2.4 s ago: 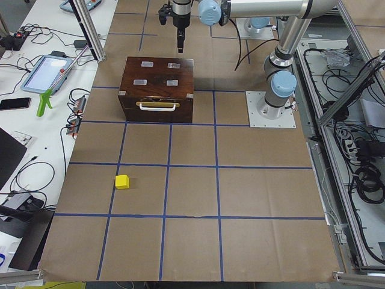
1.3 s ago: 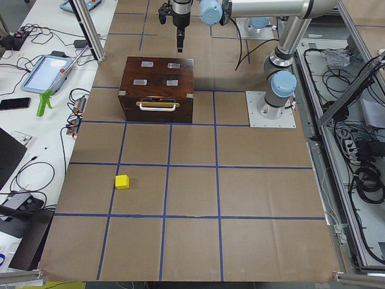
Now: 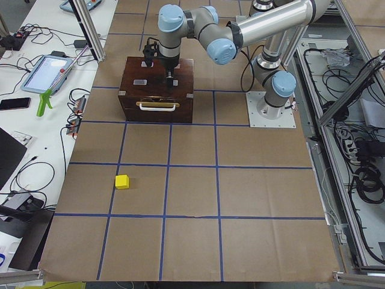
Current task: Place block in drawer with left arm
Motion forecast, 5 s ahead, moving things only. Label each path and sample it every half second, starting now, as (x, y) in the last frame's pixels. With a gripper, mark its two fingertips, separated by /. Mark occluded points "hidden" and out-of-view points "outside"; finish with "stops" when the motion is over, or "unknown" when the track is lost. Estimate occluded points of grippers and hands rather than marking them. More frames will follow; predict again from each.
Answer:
robot's left gripper: (169, 89)/(168, 73) (164, 108)/(164, 90) (164, 118)/(165, 99) (165, 119)/(165, 101) (164, 122)/(165, 104) (161, 123)/(163, 105) (160, 125)/(161, 107) (160, 127)/(161, 109) (158, 128)/(159, 111) (158, 133)/(159, 115) (158, 141)/(159, 123)

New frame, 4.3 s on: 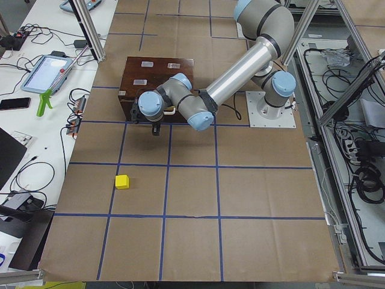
wooden drawer with white handle: (156, 107) (156, 110) (155, 113) (154, 116) stops
robot's left gripper: (158, 130)/(159, 113) (158, 138)/(159, 120) (156, 147)/(157, 129) (154, 152)/(155, 133) (152, 152)/(154, 133) (146, 156)/(148, 136) (129, 172)/(133, 152) (116, 186)/(120, 166) (113, 187)/(117, 168) (116, 188)/(121, 170) (118, 191)/(122, 174)

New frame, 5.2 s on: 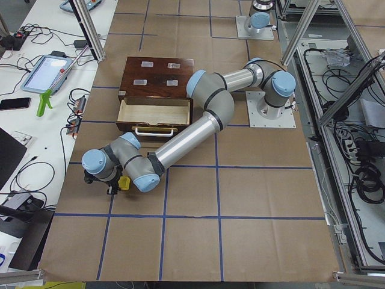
yellow block: (123, 182) (127, 172) (132, 161) (139, 146) (150, 126) (157, 112) (160, 109) (163, 106) (163, 109) (163, 114) (159, 114)
robot's left gripper: (119, 190)/(122, 177) (117, 186)/(120, 175) (123, 173)/(126, 161) (138, 155)/(139, 143) (154, 138)/(154, 127) (156, 114)/(157, 104) (162, 109)/(163, 100) (161, 112)/(162, 103) (160, 114)/(161, 105) (159, 115)/(160, 105) (157, 114)/(158, 99)

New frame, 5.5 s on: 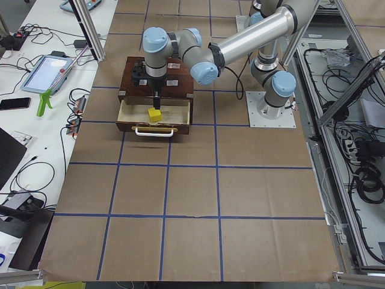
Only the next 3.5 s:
robot's left gripper: (157, 109)/(158, 94) (165, 93)/(164, 77) (170, 70)/(167, 56) (174, 55)/(172, 42) (180, 49)/(179, 36) (183, 50)/(184, 38) stops

